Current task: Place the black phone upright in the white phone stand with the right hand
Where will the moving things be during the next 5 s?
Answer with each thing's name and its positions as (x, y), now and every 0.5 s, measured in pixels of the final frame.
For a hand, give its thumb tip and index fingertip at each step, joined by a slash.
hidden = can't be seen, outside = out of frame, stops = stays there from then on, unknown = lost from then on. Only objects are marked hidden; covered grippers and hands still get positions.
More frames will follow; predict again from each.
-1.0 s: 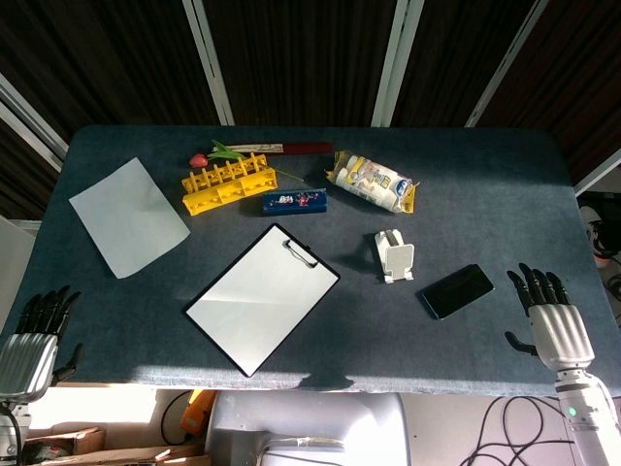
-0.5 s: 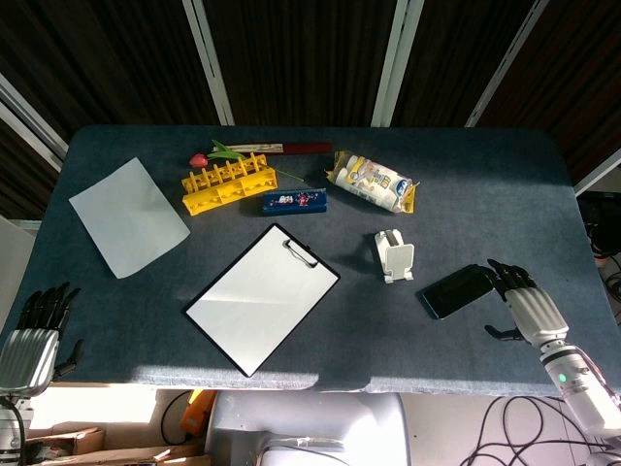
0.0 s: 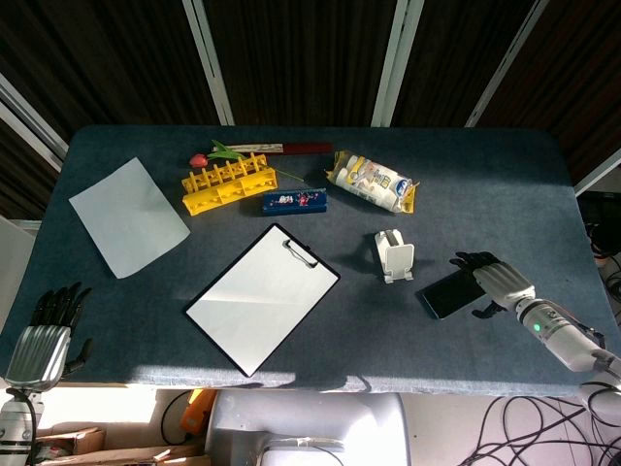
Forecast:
black phone: (457, 291) (457, 291) (457, 291) (458, 292) (461, 295) (462, 298) (460, 294) (458, 277) (434, 228) (396, 239) (404, 247)
right robot hand: (474, 312)/(450, 261) (462, 318)/(438, 271) (457, 314)/(440, 275) (459, 312)/(443, 277) (461, 313)/(446, 281) (462, 316)/(447, 282) (460, 312)/(445, 279) (457, 294)/(442, 259) (434, 217)/(408, 228) (412, 248)/(388, 230) (420, 256)/(395, 236)

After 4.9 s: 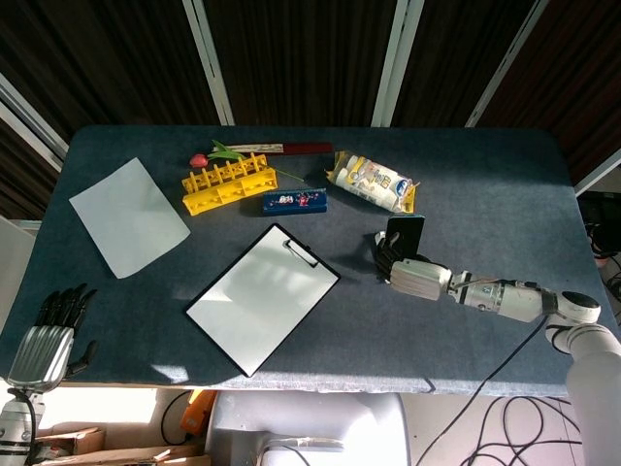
right robot hand: (418, 255)/(393, 235) (428, 259)/(403, 239) (424, 256)/(395, 237) (424, 256)/(393, 238) (424, 256)/(390, 239) (423, 257)/(388, 239) (423, 256)/(383, 238) (422, 259)/(377, 241) (423, 264)/(367, 245) (406, 272)/(377, 240) (464, 309)/(473, 255)

